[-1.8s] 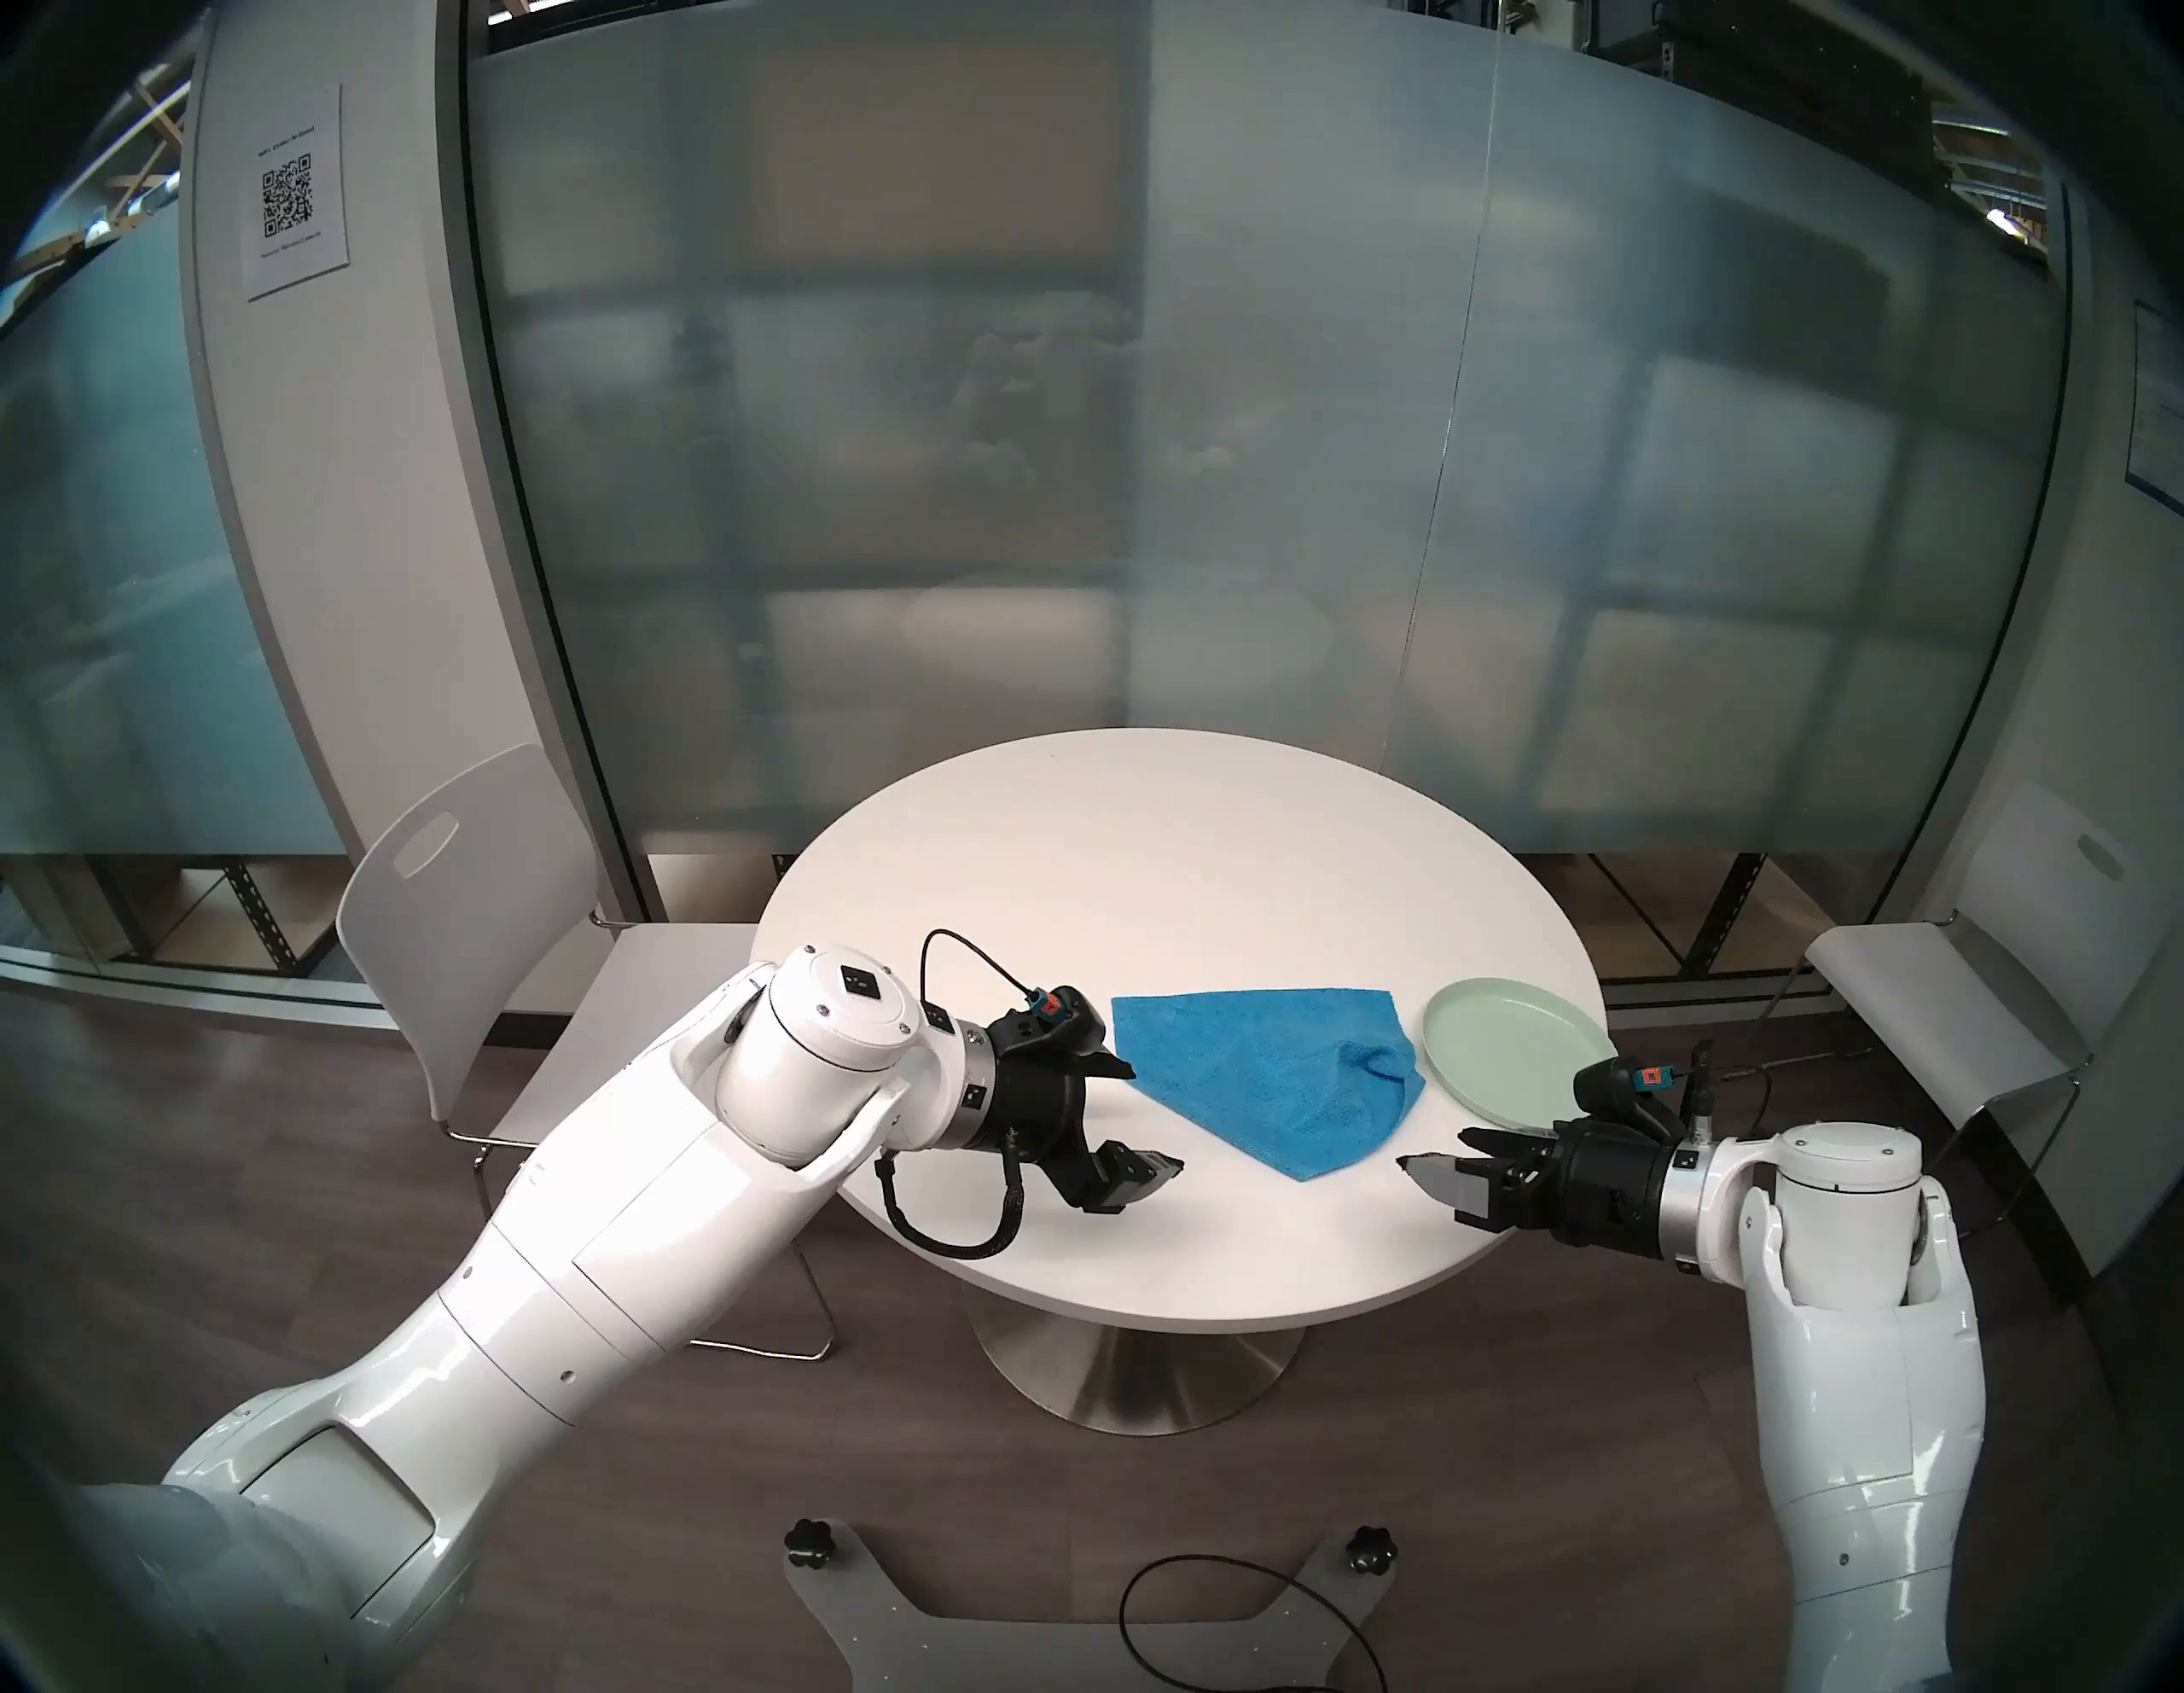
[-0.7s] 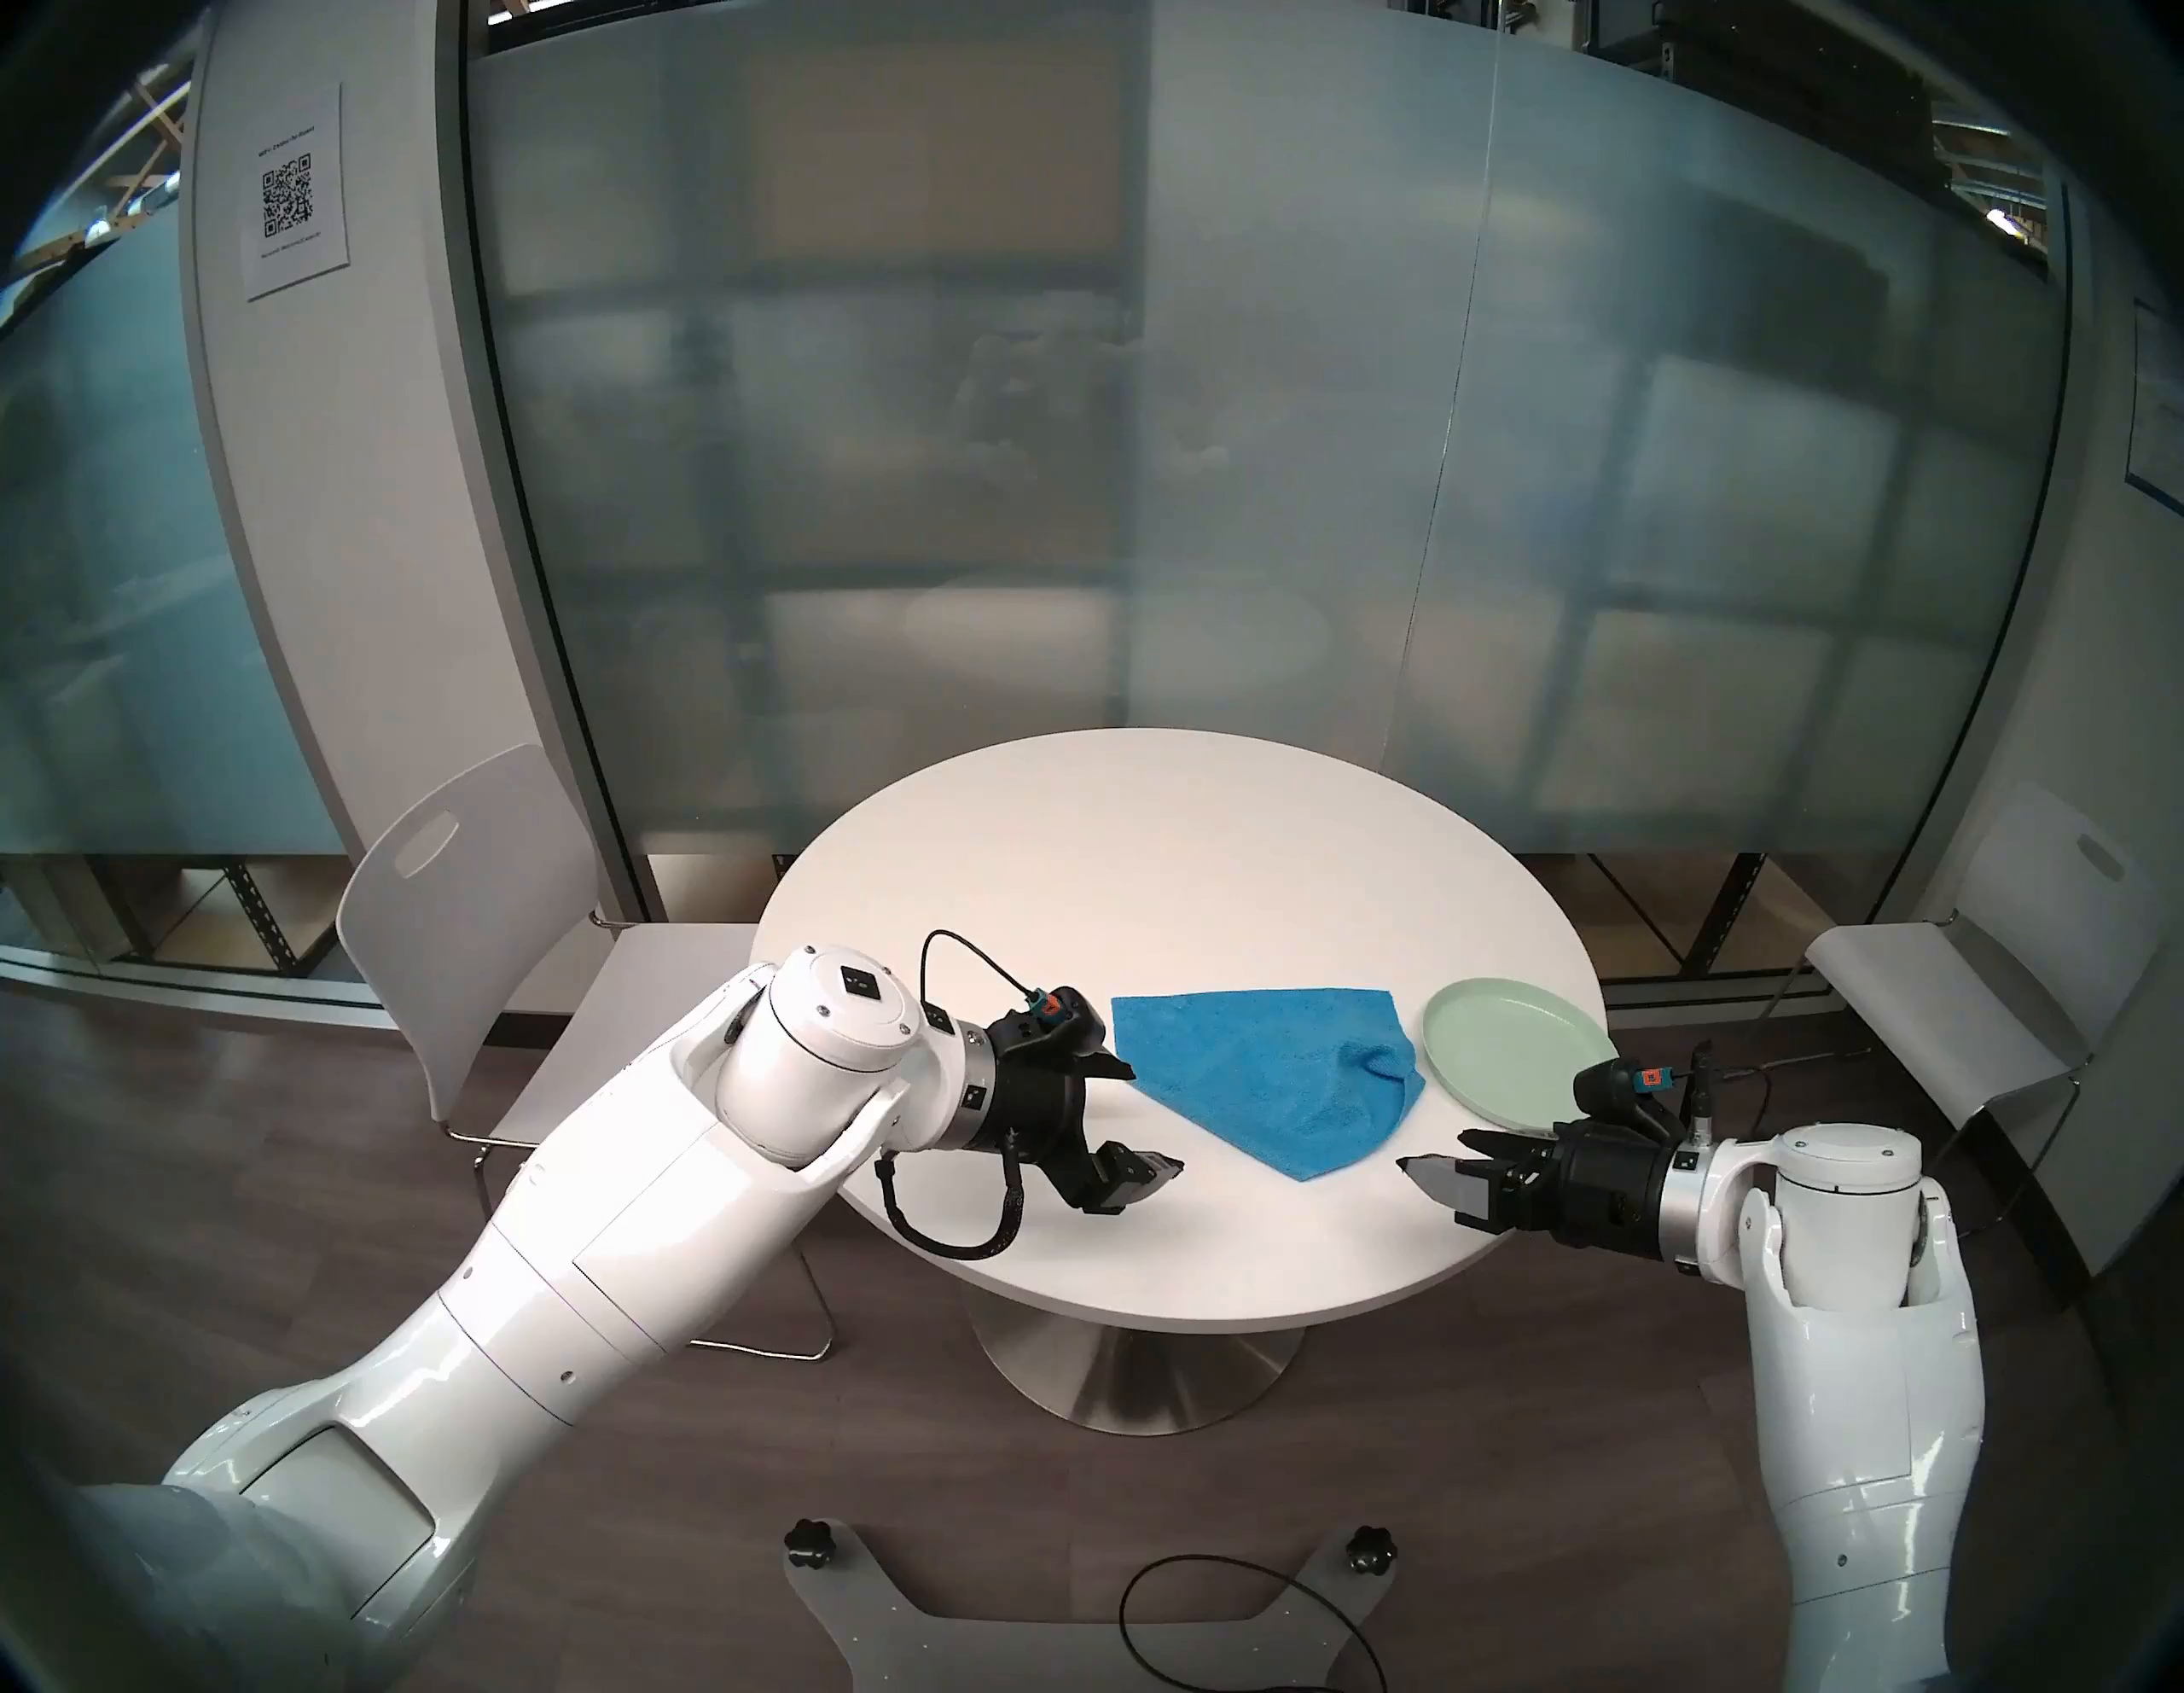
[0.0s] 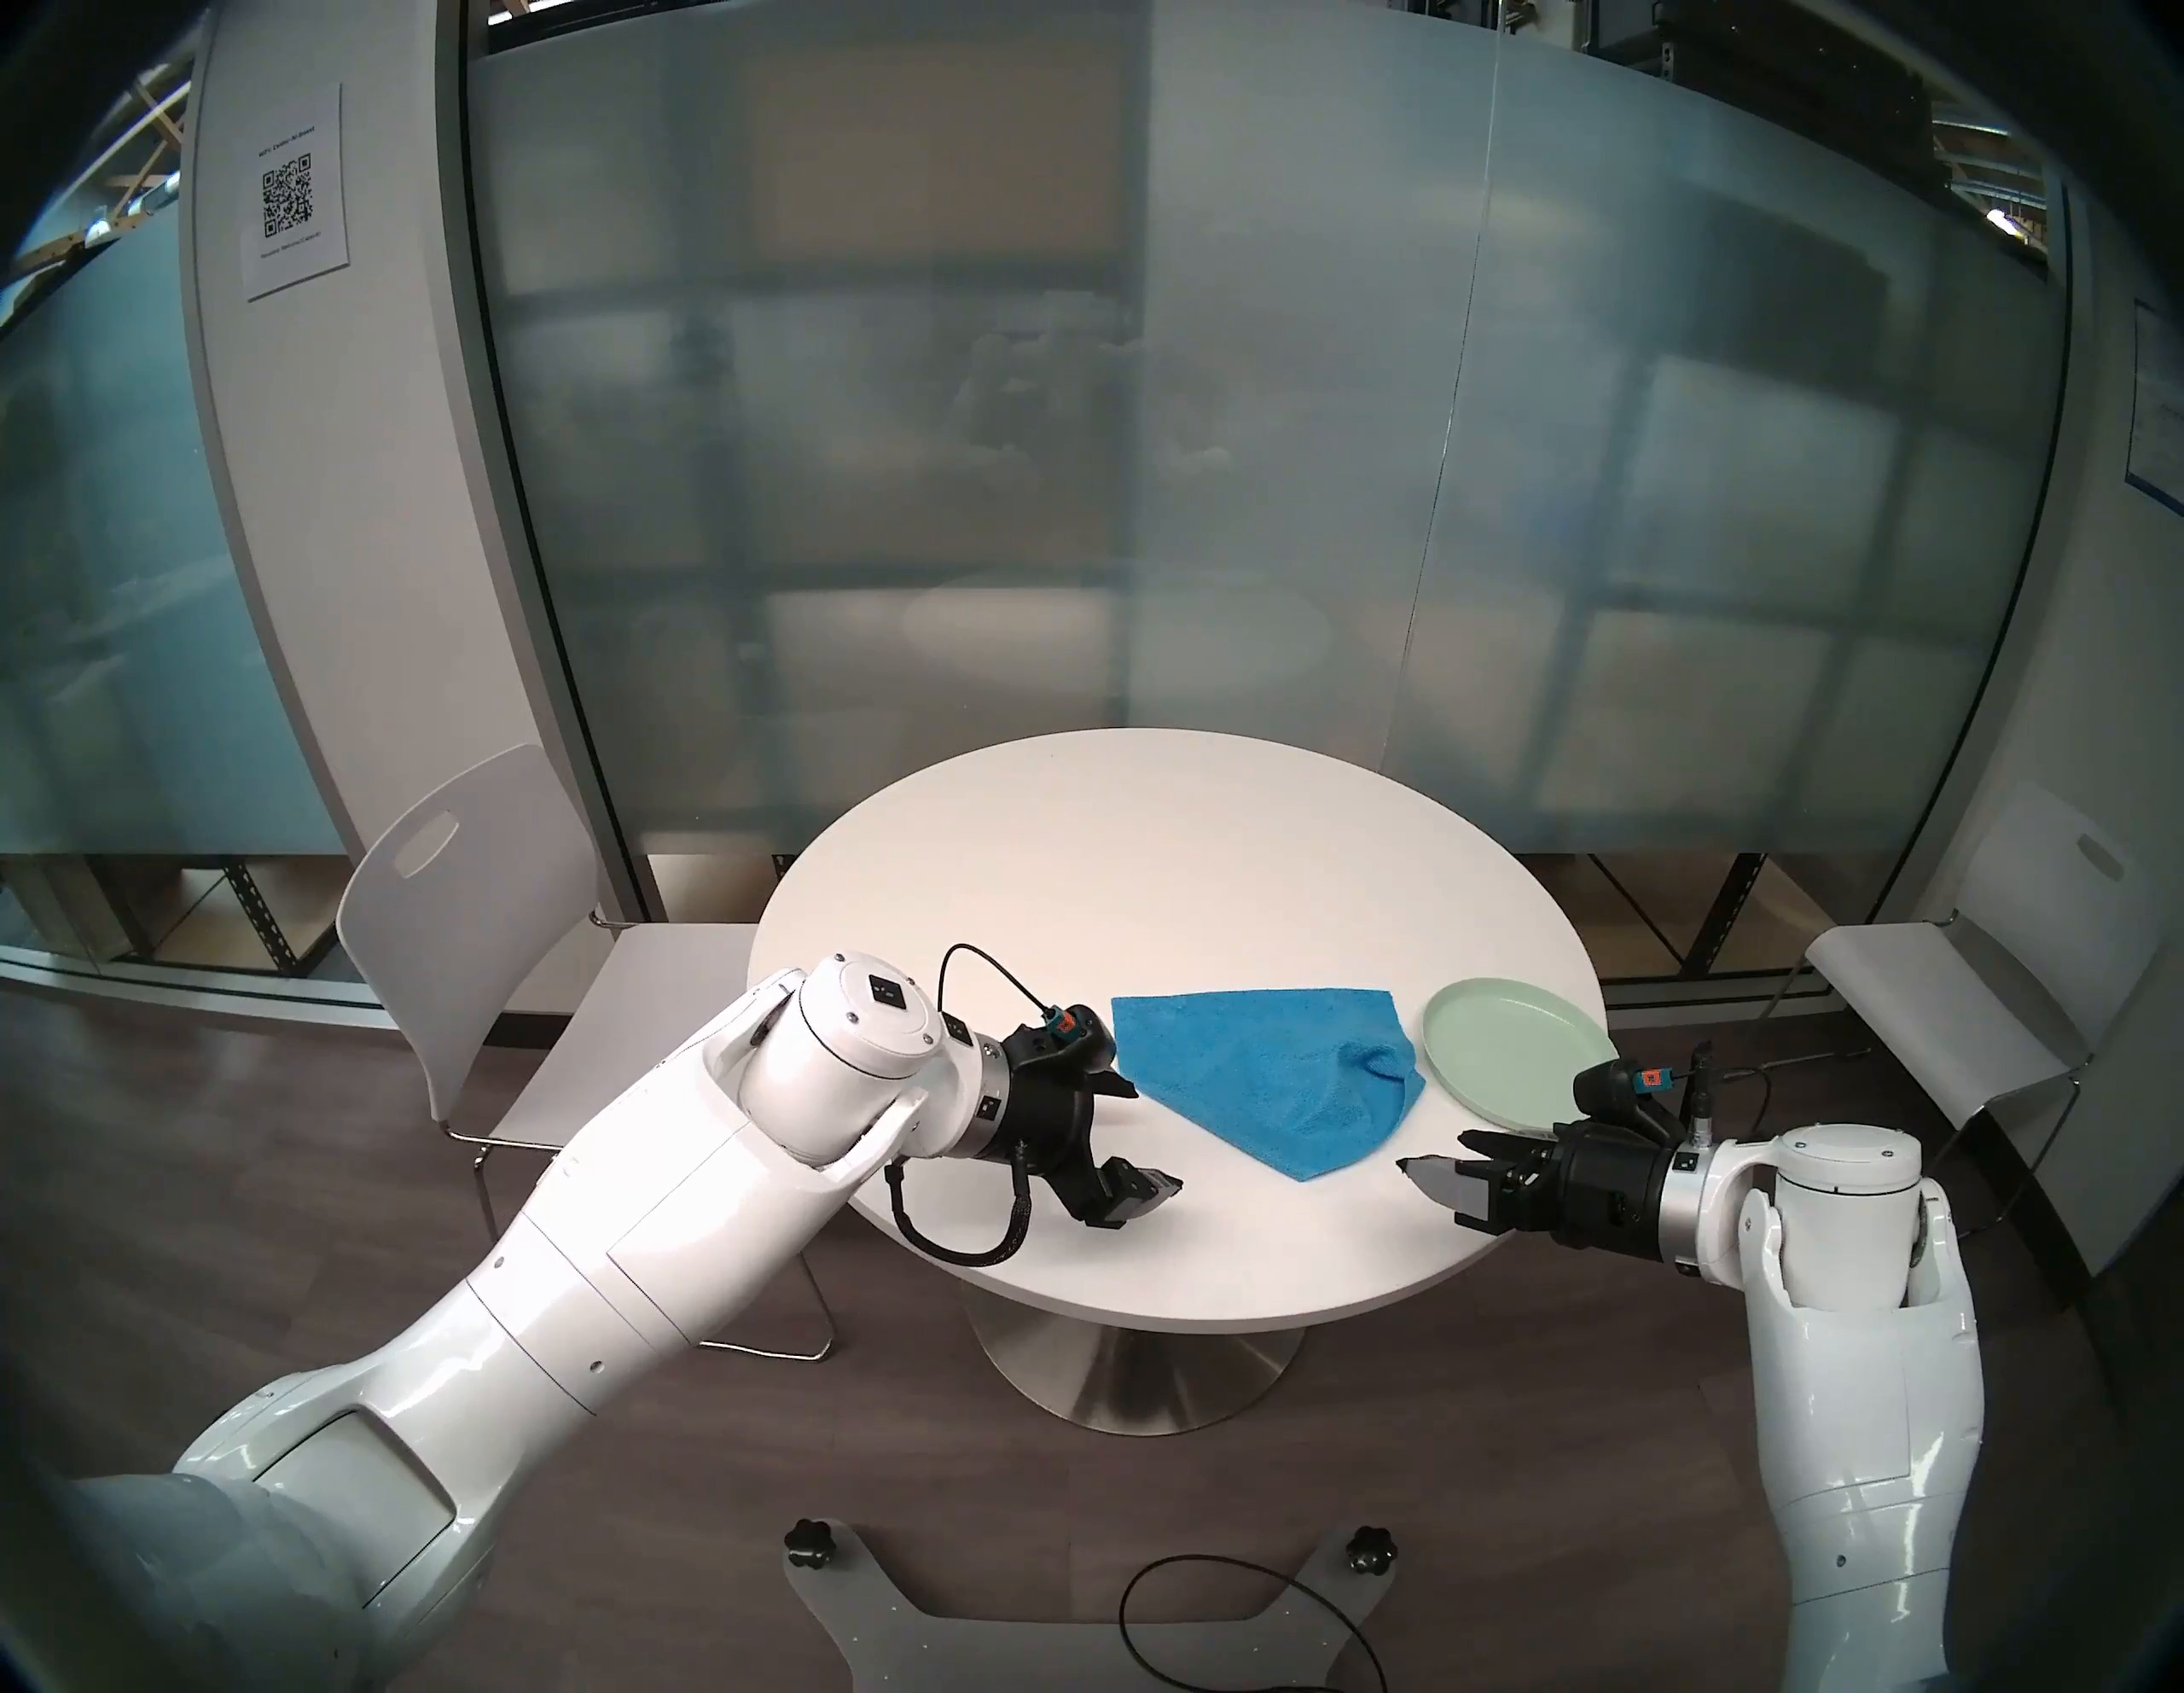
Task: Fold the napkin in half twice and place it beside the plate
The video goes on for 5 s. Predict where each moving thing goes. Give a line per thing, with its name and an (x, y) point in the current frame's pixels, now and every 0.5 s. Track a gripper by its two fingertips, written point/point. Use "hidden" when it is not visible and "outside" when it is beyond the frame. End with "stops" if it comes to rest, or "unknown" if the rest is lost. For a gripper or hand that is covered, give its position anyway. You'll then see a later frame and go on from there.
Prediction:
robot's left gripper: (1133, 1092)/(1176, 1176) (1144, 1065)/(1185, 1143) (1135, 1012)/(1181, 1074) (1138, 984)/(1187, 1033) (1136, 987)/(1186, 1037) (1121, 990)/(1173, 1038) (1110, 989)/(1161, 1031) (1098, 987)/(1150, 1026) (1100, 986)/(1152, 1027) (1107, 988)/(1152, 1026) (1131, 1007)/(1152, 1025)

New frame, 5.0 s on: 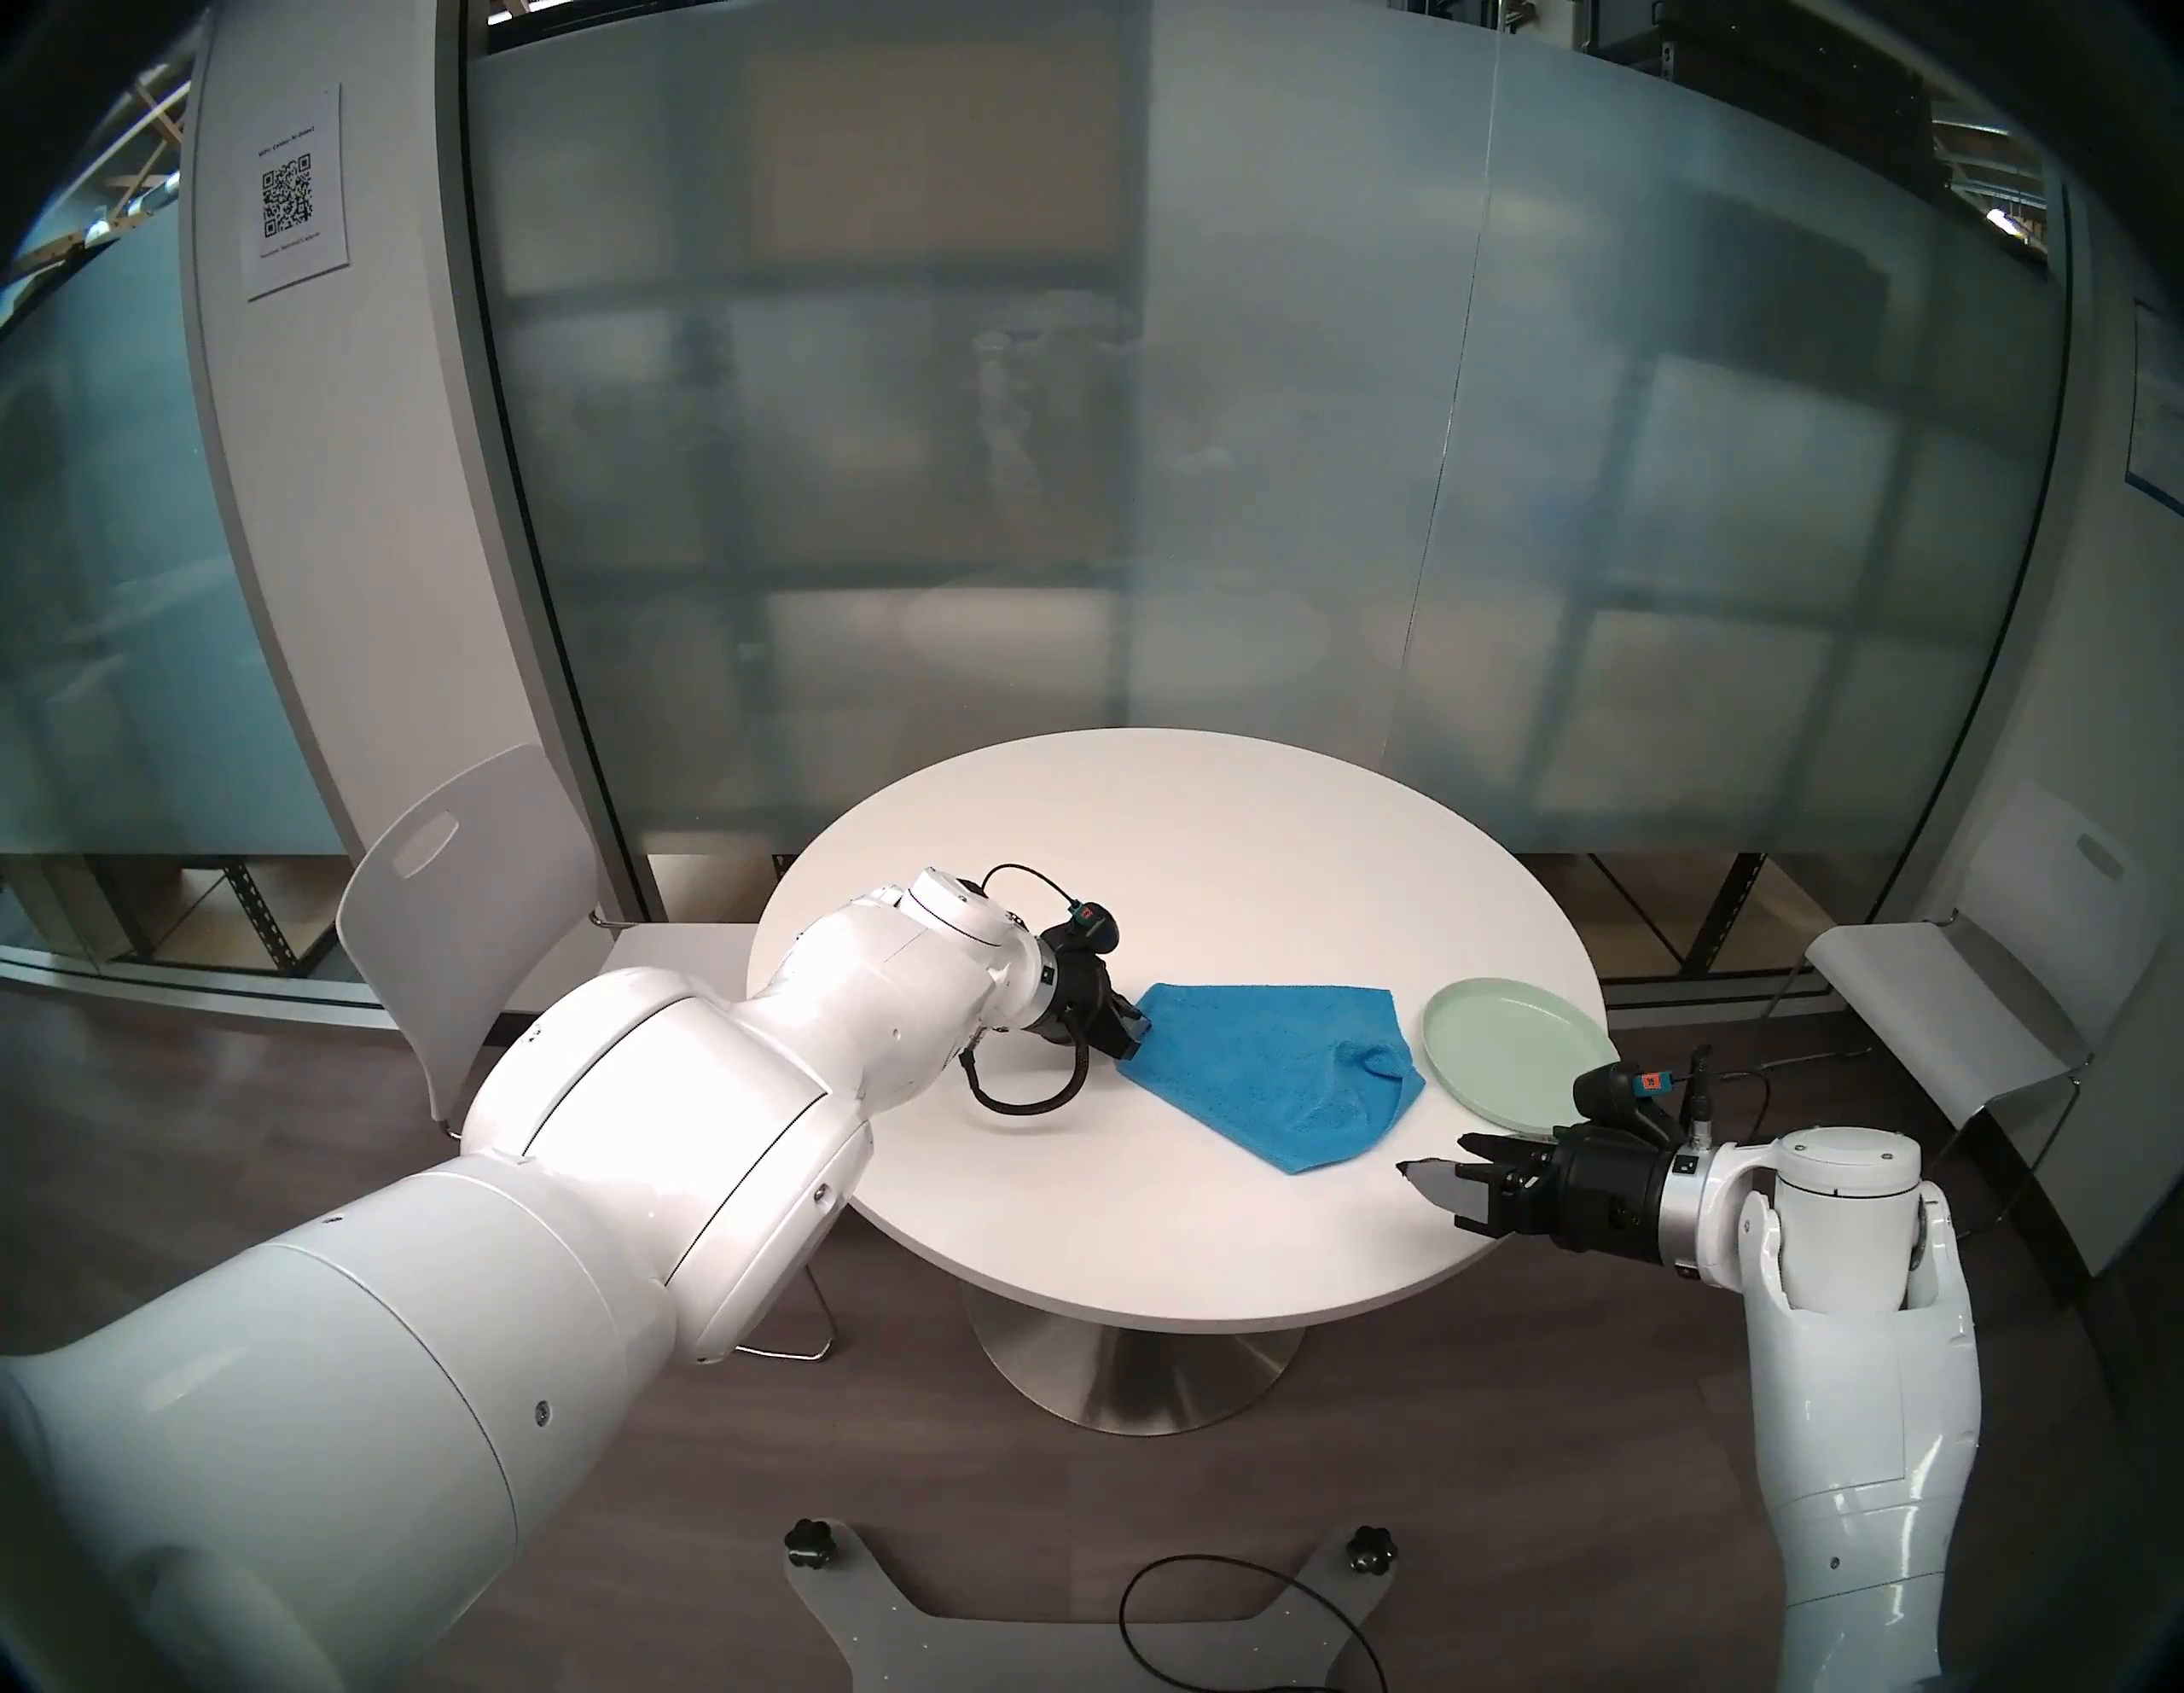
blue cloth napkin: (1280, 1062) (1280, 1059) (1282, 1058) (1283, 1072) (1273, 1078) (1260, 1082) (1249, 1085) (1247, 1088) (1246, 1091) (1246, 1105) (1237, 1126)
robot's left gripper: (1131, 1007)/(1152, 1025) (1144, 1004)/(1158, 1017) (1165, 985)/(1166, 987) (1148, 1056)/(1149, 1058) (1128, 1044)/(1129, 1046) (1118, 1057)/(1119, 1059) (1120, 1063)/(1121, 1065) (1117, 1070)/(1118, 1072) (1113, 1079)/(1114, 1081) (1137, 1117)/(1138, 1120) (1129, 1154)/(1130, 1157)
robot's right gripper: (1460, 1143)/(1400, 1164) (1461, 1143)/(1400, 1164) (1460, 1143)/(1400, 1164) (1460, 1143)/(1400, 1164) (1460, 1144)/(1400, 1165) (1460, 1144)/(1400, 1165) (1461, 1087)/(1400, 1113) (1452, 1015)/(1393, 1045) (1407, 977)/(1347, 1006) (1378, 964)/(1320, 990) (1337, 982)/(1285, 1010)

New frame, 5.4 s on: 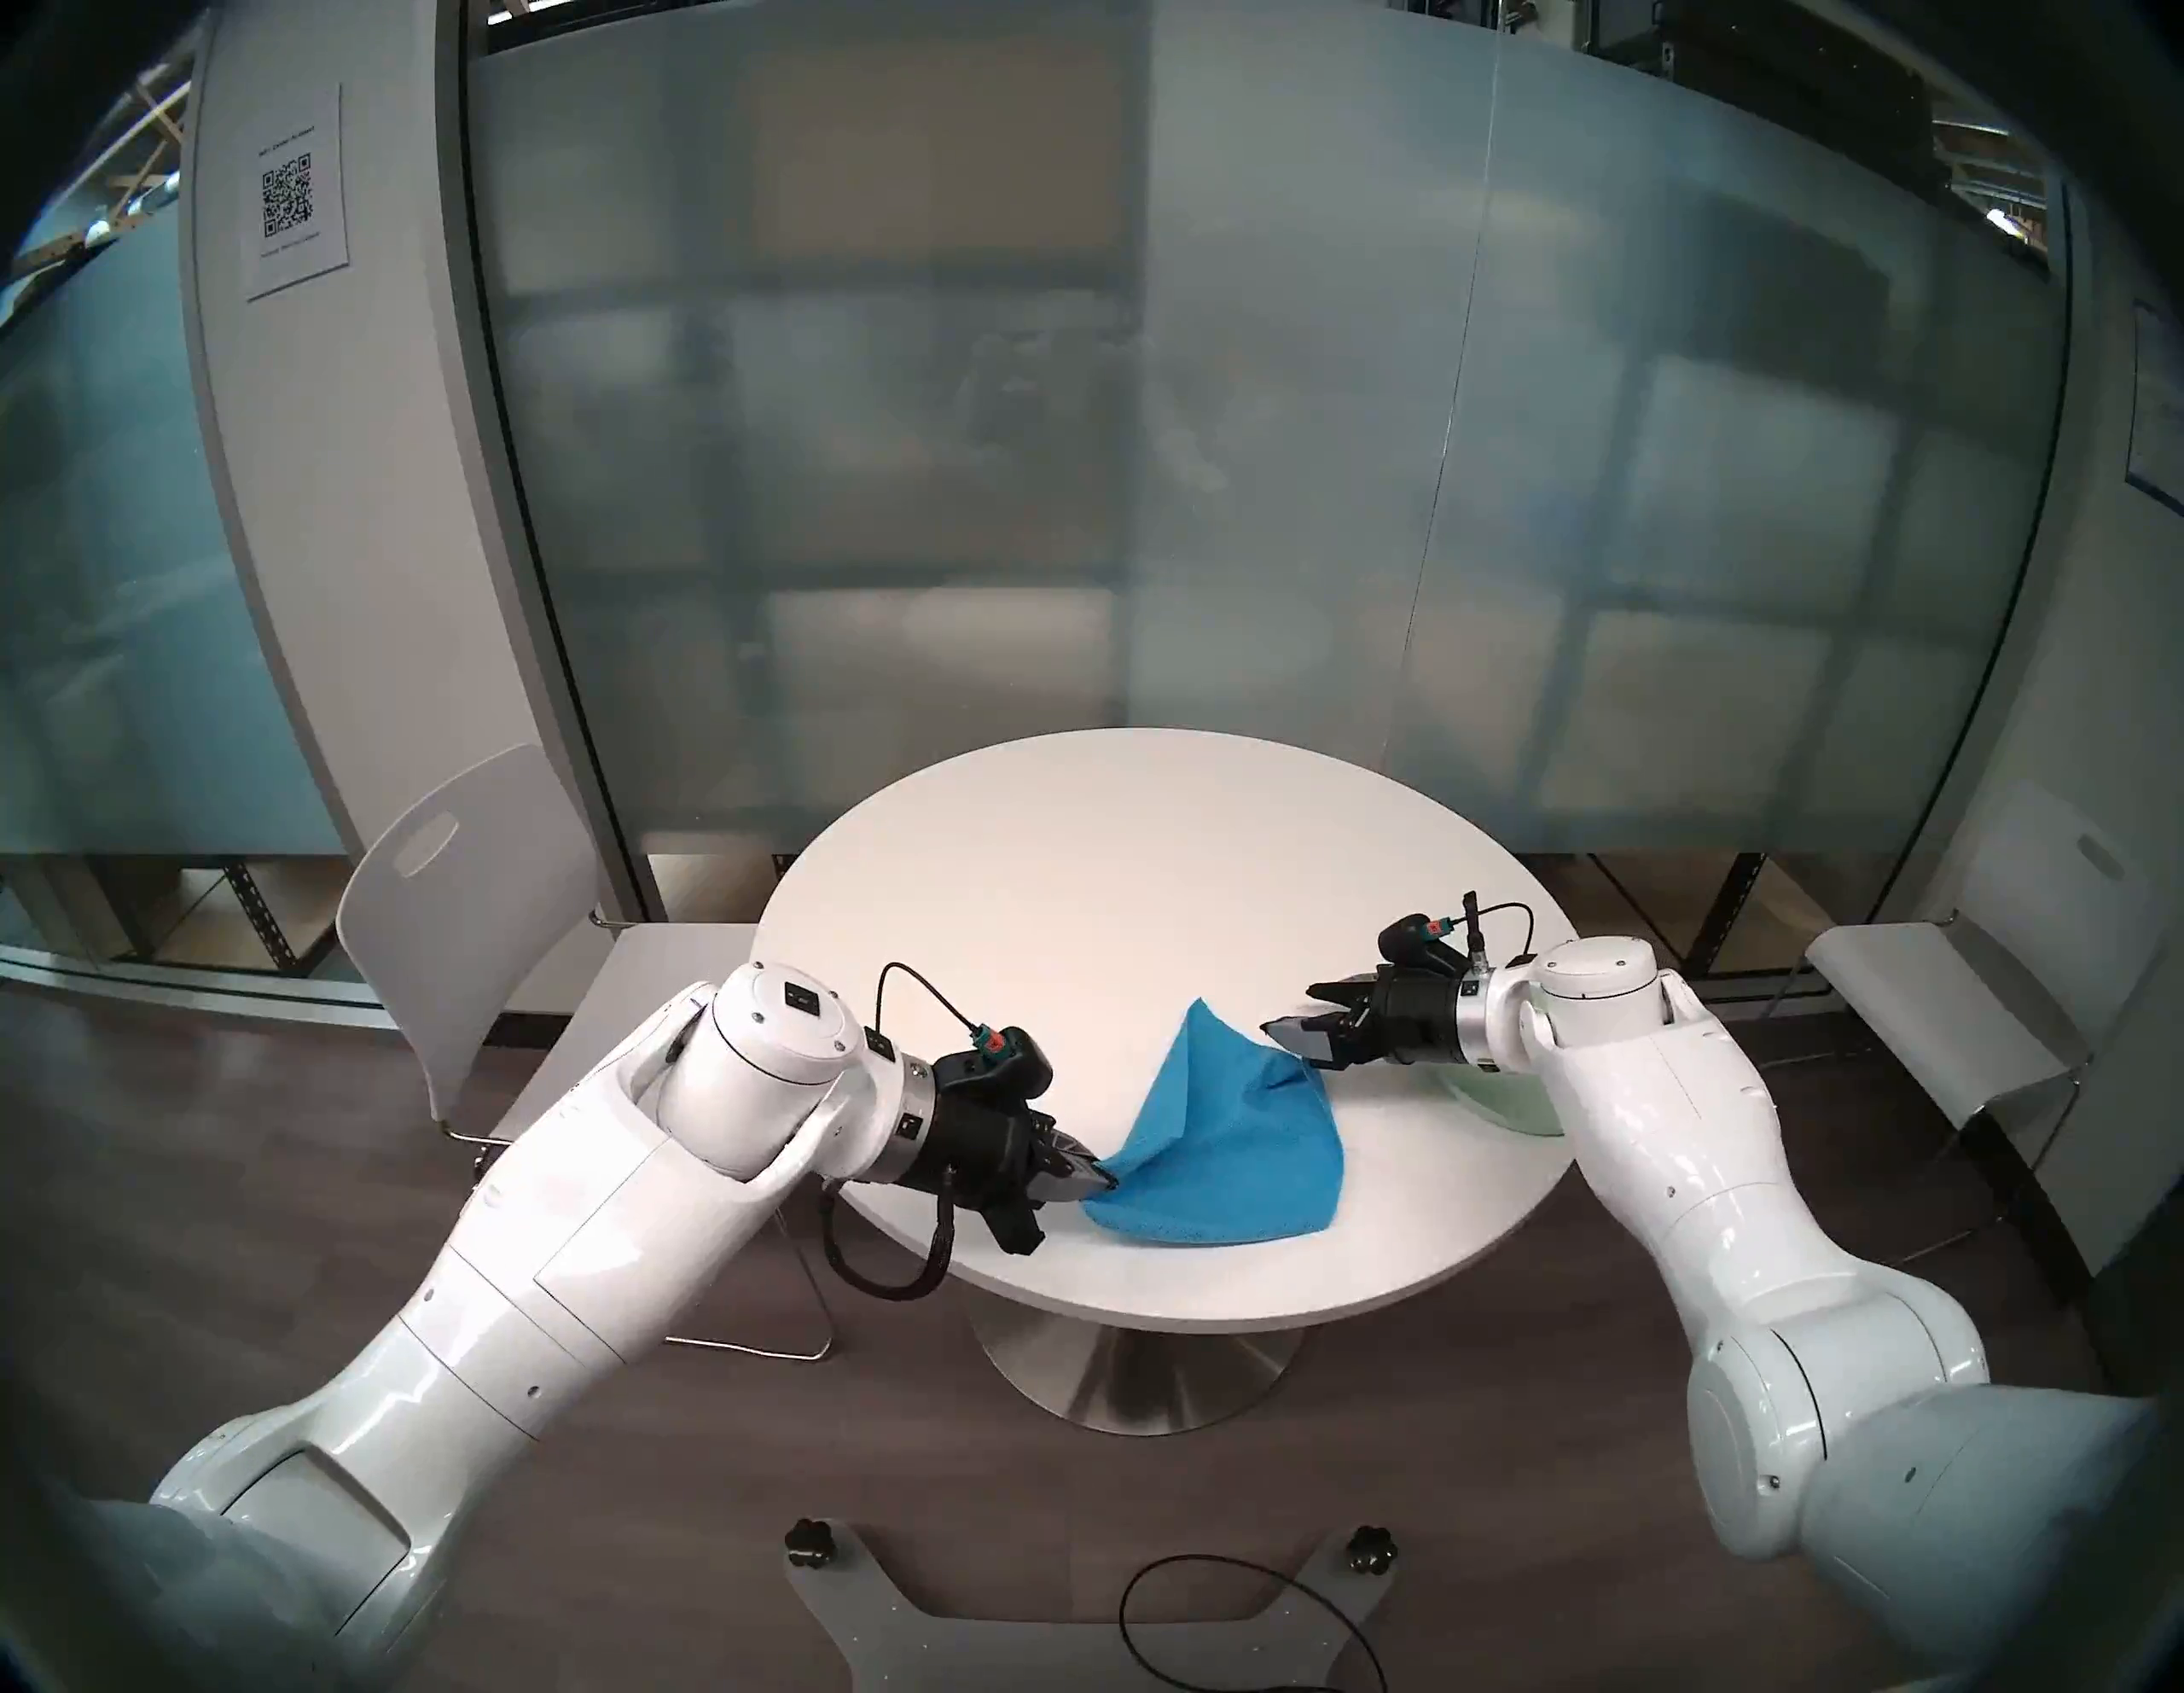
blue cloth napkin: (1225, 1143) (1222, 1143) (1222, 1143) (1222, 1143) (1224, 1141) (1226, 1139) (1228, 1129) (1228, 1092) (1228, 1055) (1223, 996) (1216, 947)
robot's left gripper: (1109, 1174)/(1110, 1177) (1105, 1179)/(1107, 1182) (1104, 1169)/(1105, 1172) (1107, 1166)/(1108, 1169) (1114, 1169)/(1115, 1172) (1119, 1171)/(1121, 1174) (1127, 1121)/(1128, 1124) (1132, 1073)/(1133, 1076) (1124, 1016)/(1126, 1019) (1109, 940)/(1111, 942) (1107, 893)/(1109, 896)
robot's right gripper: (1310, 992)/(1264, 1025) (1265, 988)/(1223, 1029) (1244, 998)/(1204, 1043) (1230, 1011)/(1198, 1064) (1221, 1026)/(1197, 1079) (1203, 1054)/(1201, 1058) (1208, 1034)/(1207, 1036) (1247, 976)/(1246, 978) (1278, 932)/(1277, 934) (1312, 879)/(1311, 880) (1321, 846)/(1320, 847)

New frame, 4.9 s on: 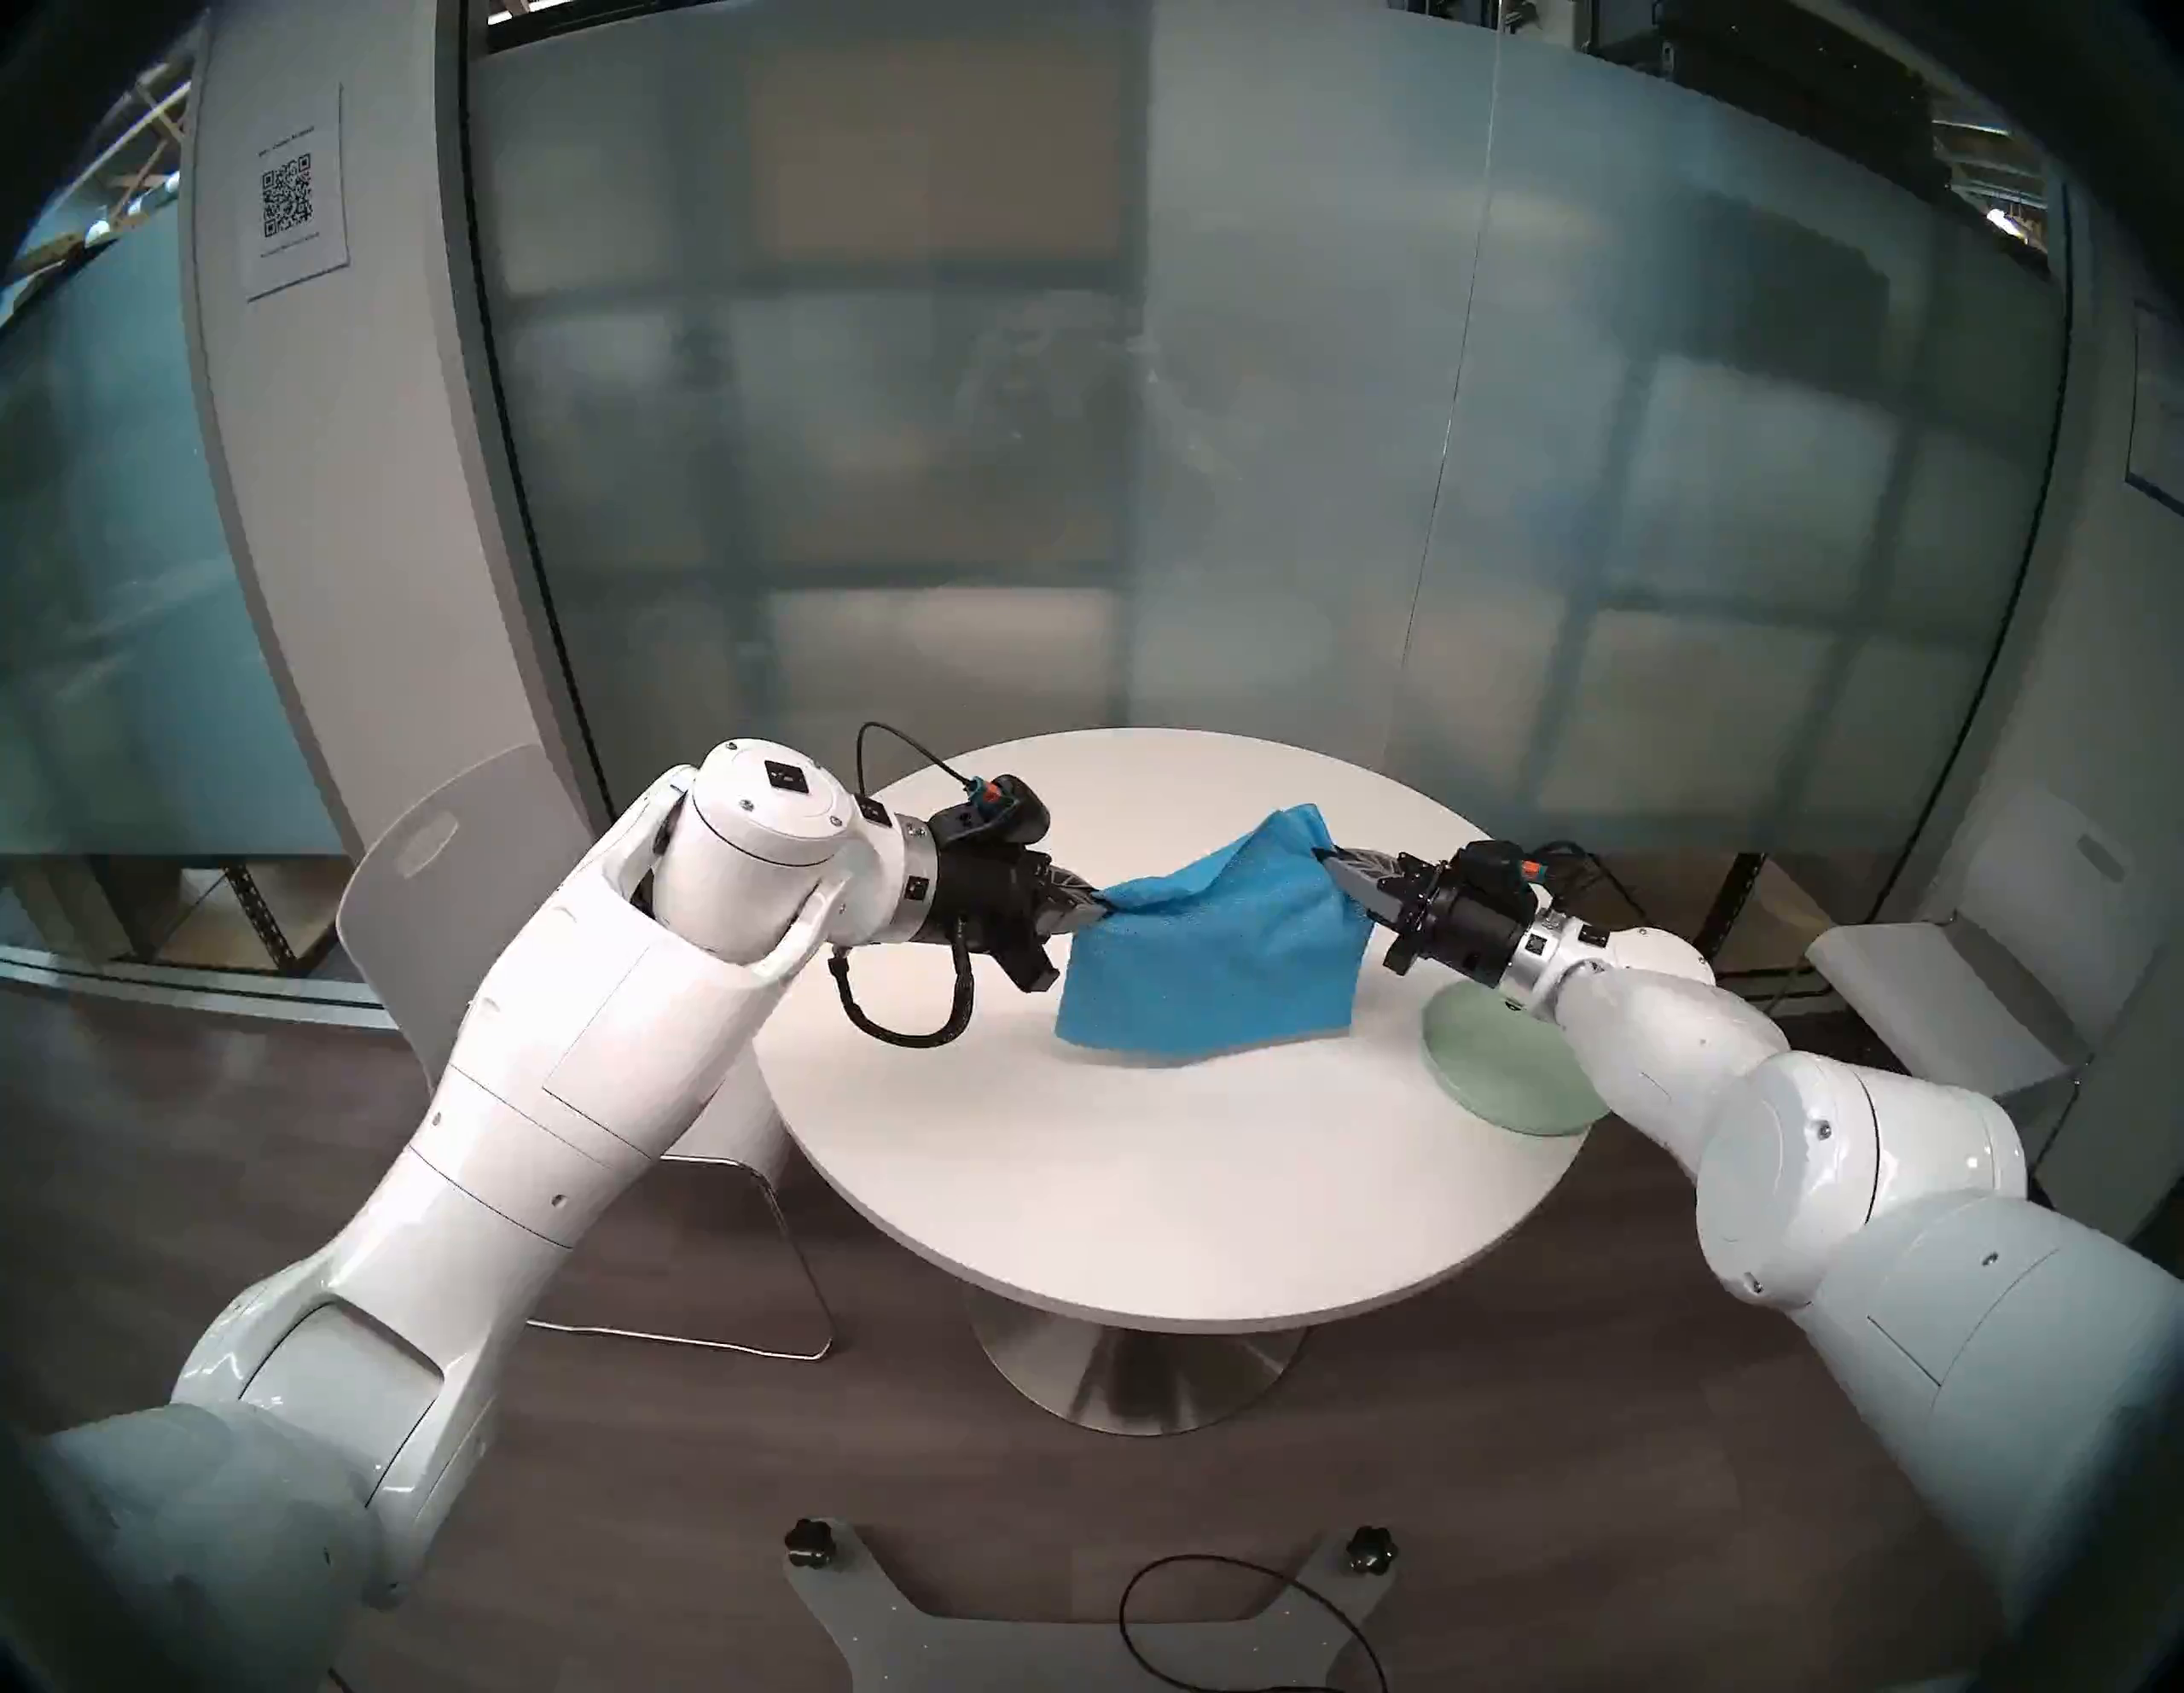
blue cloth napkin: (1218, 949) (1207, 958) (1200, 991) (1205, 1041) (1204, 1076) (1202, 1100) (1194, 1101) (1191, 1097) (1186, 1093) (1180, 1103) (1174, 1119)
robot's left gripper: (1107, 902)/(1109, 904) (1112, 884)/(1114, 887) (1126, 961)/(1127, 964) (1115, 1032)/(1117, 1035) (1106, 1079)/(1108, 1082) (1104, 1125)/(1105, 1128) (1104, 1112)/(1105, 1115) (1086, 1049)/(1114, 1104) (1079, 1014)/(1115, 1083) (1072, 953)/(1114, 1030) (1073, 926)/(1115, 1004)
robot's right gripper: (1323, 850)/(1321, 852) (1312, 860)/(1310, 862) (1308, 918)/(1307, 920) (1309, 953)/(1307, 955) (1296, 1013)/(1294, 1014) (1286, 1035)/(1284, 1037) (1284, 1024)/(1279, 1029) (1284, 997)/(1262, 1023) (1303, 950)/(1255, 1006) (1339, 885)/(1285, 940) (1348, 830)/(1290, 884)

